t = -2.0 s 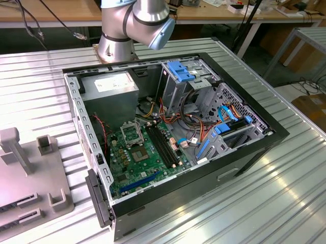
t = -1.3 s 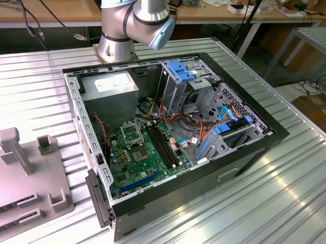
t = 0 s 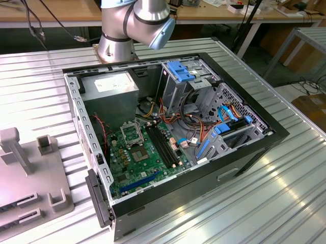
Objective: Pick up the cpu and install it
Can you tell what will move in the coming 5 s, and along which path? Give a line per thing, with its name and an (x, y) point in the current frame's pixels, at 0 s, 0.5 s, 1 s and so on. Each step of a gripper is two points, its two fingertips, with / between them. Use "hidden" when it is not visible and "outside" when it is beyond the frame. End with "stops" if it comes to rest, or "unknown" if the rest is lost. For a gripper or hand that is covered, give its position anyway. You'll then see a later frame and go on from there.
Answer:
gripper: outside outside outside outside outside outside outside outside outside outside (1, 122)/outside

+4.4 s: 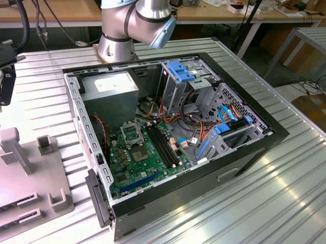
square silver CPU chip: hidden hidden hidden (1, 125) (4, 124) (8, 123) (11, 122) (14, 121) (19, 120) (23, 119) (27, 119)
gripper: outside (0, 123)/outside (6, 121)/outside (10, 121)/outside (14, 120)/outside (18, 119)/outside (22, 118)/outside (27, 117)/(1, 122) (31, 116)/(6, 121) (35, 115)/(11, 121) (39, 115)/(15, 120)

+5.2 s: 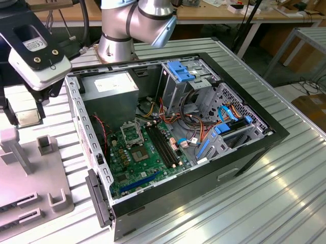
square silver CPU chip: (29, 118) (42, 116) (53, 113) (56, 113) (60, 112) (65, 111) (69, 110) (73, 109) (77, 108) (81, 108) (86, 107)
gripper: (41, 114)/(16, 119) (44, 114)/(20, 119) (63, 110)/(41, 114) (67, 109)/(45, 114) (71, 108)/(49, 113) (74, 108)/(53, 112) (79, 107)/(58, 111) (82, 106)/(61, 110) (86, 105)/(65, 109) (90, 104)/(70, 109) (94, 104)/(75, 108)

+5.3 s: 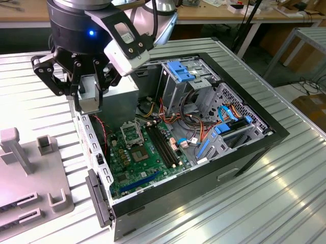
square silver CPU chip: (89, 106) (93, 106) (96, 105) (100, 104) (103, 104) (108, 104) (111, 103) (115, 102) (119, 102) (123, 101) (126, 101)
gripper: (97, 103)/(78, 107) (101, 102)/(82, 106) (104, 102)/(86, 105) (108, 101)/(90, 104) (112, 100)/(93, 104) (116, 100)/(98, 104) (119, 100)/(101, 104) (122, 100)/(105, 103) (126, 99)/(109, 103) (129, 99)/(113, 102) (133, 98)/(117, 101)

